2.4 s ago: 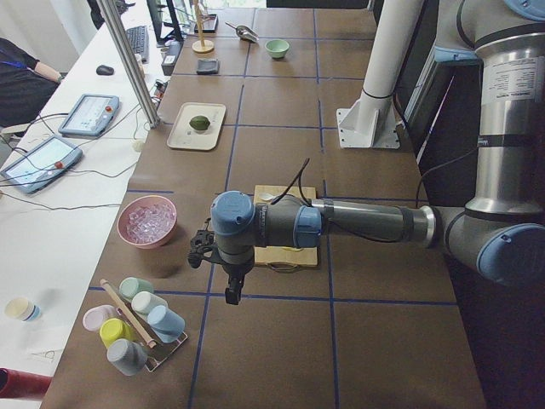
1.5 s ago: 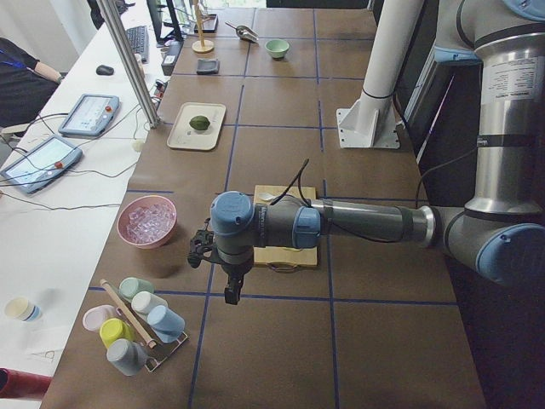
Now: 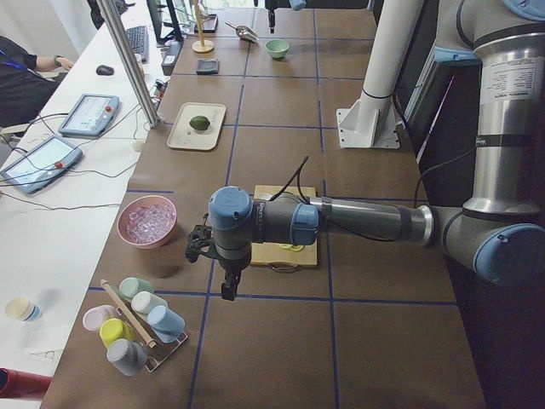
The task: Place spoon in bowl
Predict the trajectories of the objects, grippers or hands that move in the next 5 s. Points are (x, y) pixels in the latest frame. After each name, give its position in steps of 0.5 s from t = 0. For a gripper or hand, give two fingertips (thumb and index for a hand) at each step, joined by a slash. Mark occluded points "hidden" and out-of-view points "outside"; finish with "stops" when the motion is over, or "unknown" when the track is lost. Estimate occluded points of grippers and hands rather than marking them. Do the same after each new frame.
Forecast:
green bowl: (277, 49) (277, 49) (277, 49) (276, 50) (270, 57) (264, 64) (261, 77) (264, 101) (266, 111) (267, 115) (269, 119)
human hand: (71, 63)/(73, 68) outside outside (71, 60)/(80, 70) (74, 59)/(81, 68) (77, 58)/(83, 67) (79, 57)/(85, 65) (82, 56)/(88, 63) (84, 56)/(90, 63) (85, 58)/(92, 64) (86, 59)/(94, 64)
robot's right gripper: (273, 35)/(272, 29) (277, 43)/(275, 37) (278, 46)/(277, 40) (278, 45)/(277, 44) (275, 43)/(275, 42) (265, 50)/(265, 49) (263, 72)/(264, 72) (269, 96)/(269, 96) (271, 107)/(271, 107) (274, 112)/(274, 112) (270, 113)/(273, 107)

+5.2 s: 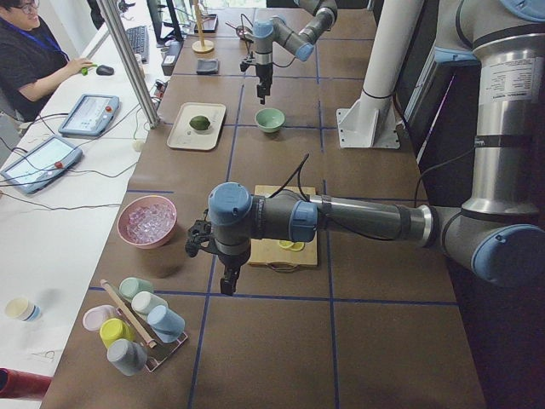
robot's left gripper: (232, 290)/(241, 259) (231, 287)/(241, 258) (221, 274)/(234, 247) (219, 264)/(233, 238) (240, 215)/(251, 193) (260, 200)/(267, 180) (266, 203)/(270, 184) (272, 205)/(276, 189) (275, 203)/(278, 193) stops
robot's right gripper: (263, 105)/(268, 97) (242, 69)/(247, 61) (243, 30)/(242, 21) (266, 7)/outside (276, 3)/outside stops

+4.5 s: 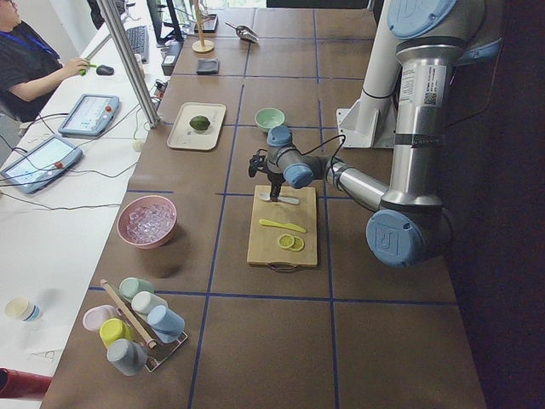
white spoon: (279, 199) (279, 199) (279, 199) (280, 195) (281, 174) (282, 153) (280, 131) (277, 117) (278, 122) stops
robot's left gripper: (276, 202)/(278, 193) (276, 203)/(278, 195) (277, 203)/(278, 198) (277, 199)/(278, 197) (279, 185)/(280, 182) (280, 159)/(281, 156) (281, 130)/(282, 128) (274, 116)/(275, 114) (273, 118)/(275, 114) (269, 124)/(275, 111) (256, 147)/(264, 133)

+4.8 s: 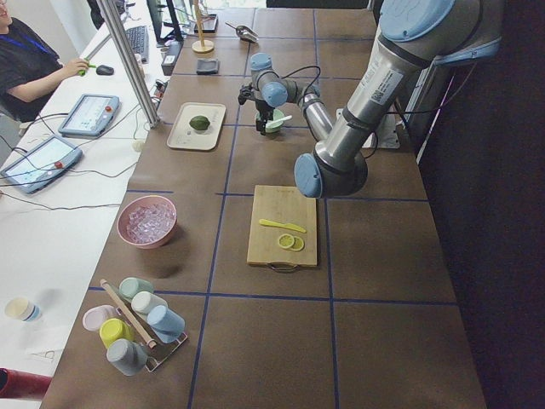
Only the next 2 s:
human hand: (83, 60)/(89, 66) (83, 59)/(89, 66) (81, 60)/(87, 66) (74, 63)/(79, 69) (68, 67)/(71, 72)
robot's left gripper: (264, 135)/(271, 122) (243, 168)/(254, 152) (226, 217)/(239, 196) (236, 273)/(244, 247) (236, 292)/(245, 263)

